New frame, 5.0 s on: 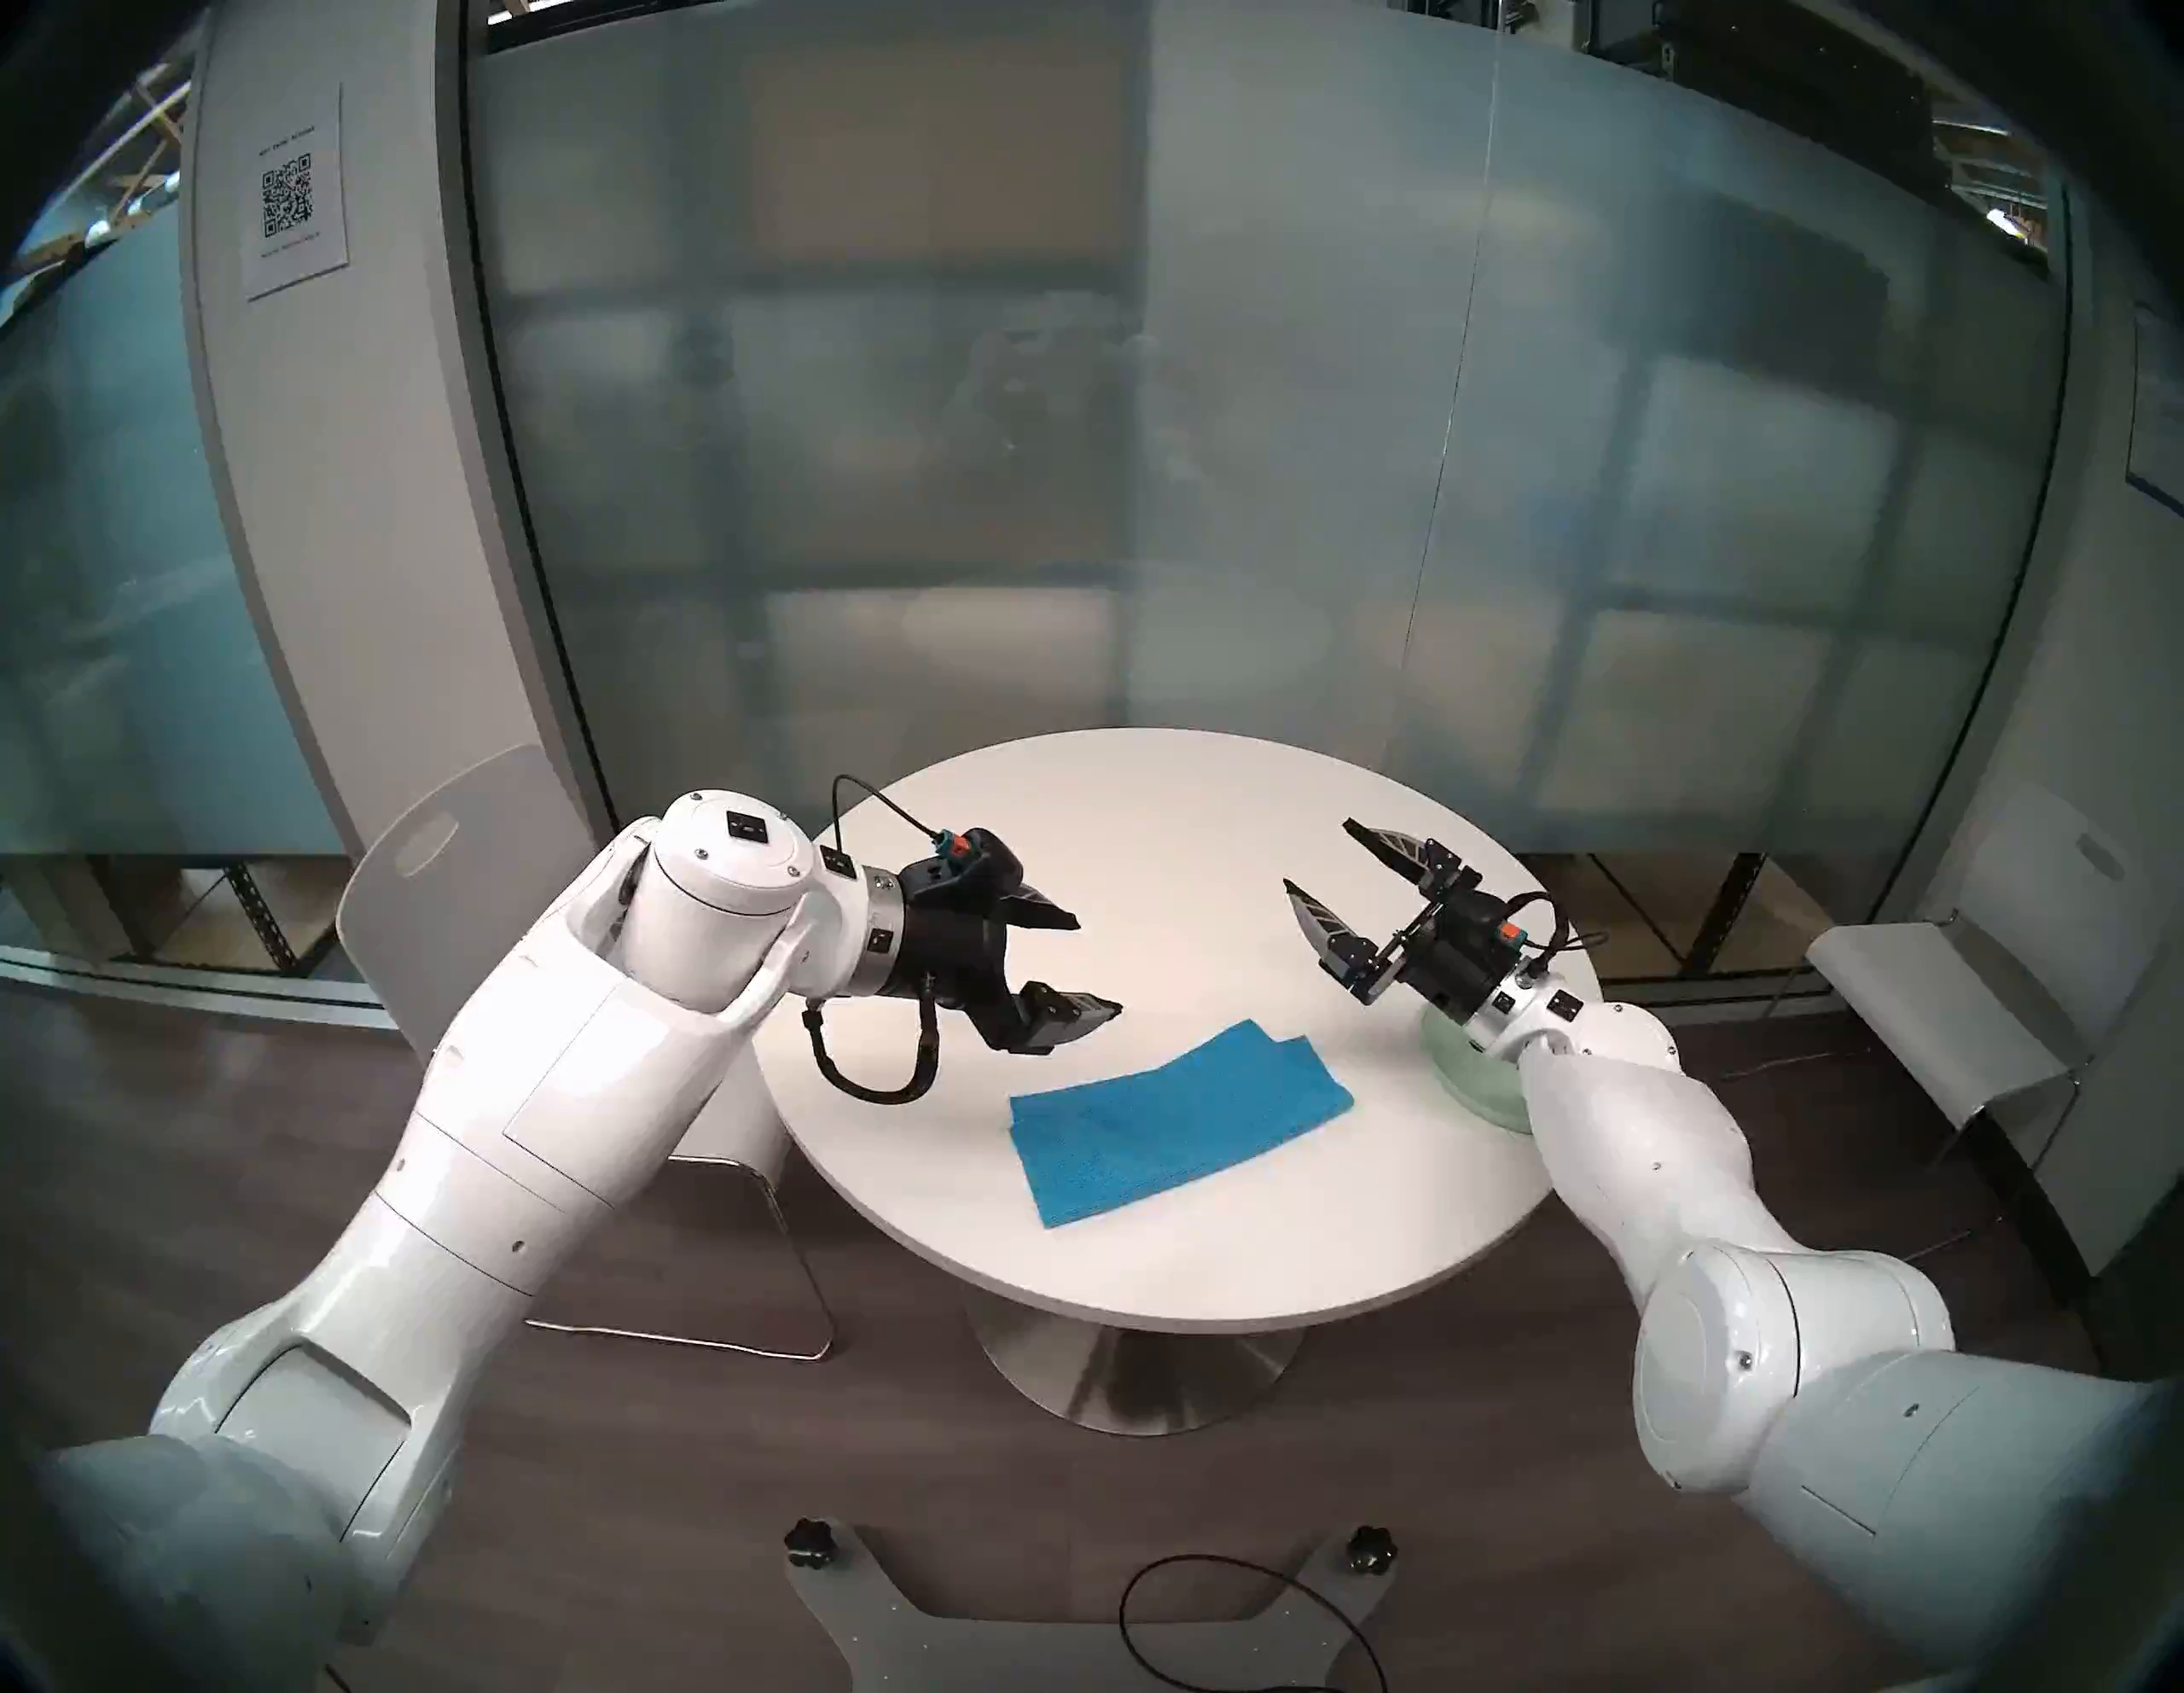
robot's left gripper: (1074, 924)/(1116, 1002) (1088, 911)/(1132, 987) (1078, 924)/(1124, 997) (1088, 984)/(1132, 1056) (1107, 1042)/(1150, 1117) (1105, 1037)/(1149, 1112) (1086, 1041)/(1130, 1114) (1075, 1056)/(1118, 1128) (1056, 1077)/(1099, 1148) (1025, 1114)/(1065, 1186) (1046, 1149)/(1053, 1162)
robot's right gripper: (1348, 828)/(1290, 882) (1340, 835)/(1283, 890) (1341, 876)/(1286, 929) (1352, 952)/(1299, 1004) (1364, 1005)/(1311, 1057) (1370, 999)/(1315, 1056) (1383, 972)/(1323, 1035) (1414, 941)/(1347, 1009) (1494, 938)/(1415, 1001) (1582, 930)/(1492, 993) (1647, 937)/(1550, 997)

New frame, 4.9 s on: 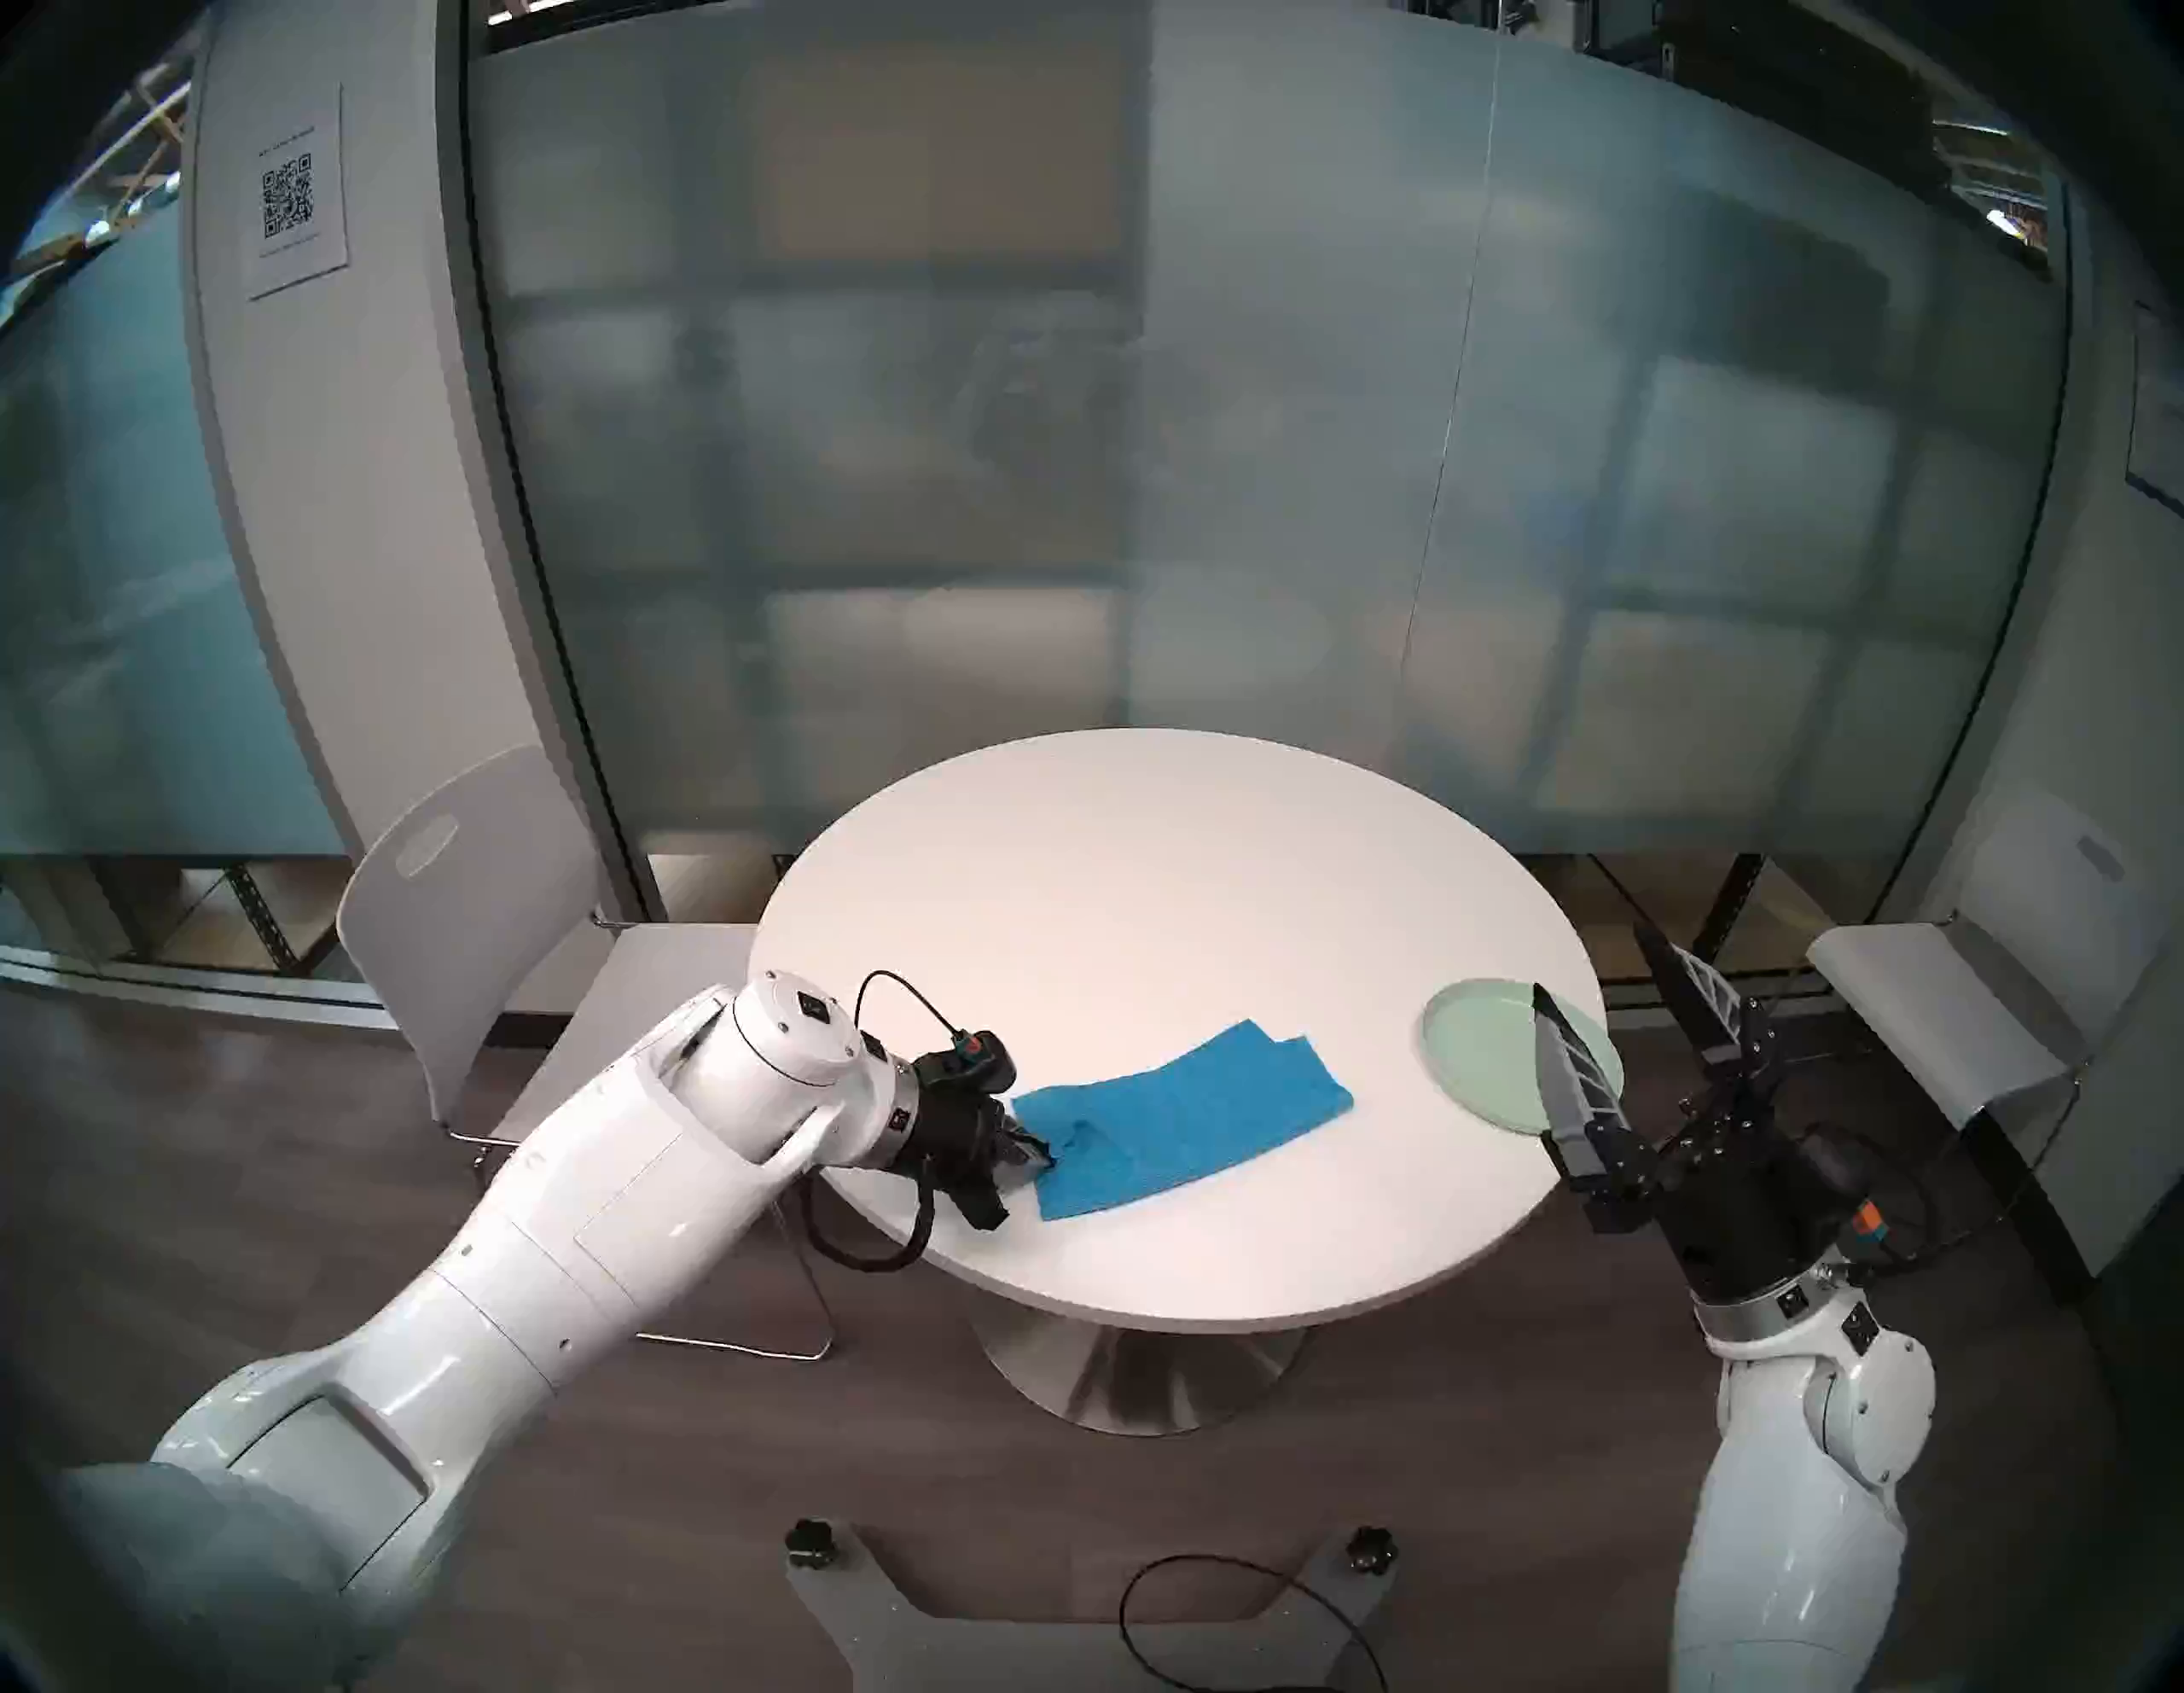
robot's left gripper: (1044, 1151)/(1050, 1164) (1052, 1134)/(1059, 1150) (1057, 1120)/(1065, 1135) (1054, 1121)/(1061, 1137) (1042, 1135)/(1048, 1151) (1022, 1161)/(1028, 1178) (1016, 1174)/(1022, 1191) (1020, 1174)/(1027, 1191) (1033, 1181)/(1040, 1198) stops
robot's right gripper: (1636, 935)/(1540, 996) (1691, 955)/(1591, 1004) (1740, 999)/(1642, 1013) (1716, 1109)/(1615, 1089) (1653, 1118)/(1544, 1094) (1634, 1108)/(1522, 1084) (1628, 1088)/(1517, 1063) (1629, 1069)/(1521, 1043) (1603, 1090)/(1494, 1068) (1550, 1099)/(1450, 1082) (1465, 1082)/(1370, 1077)

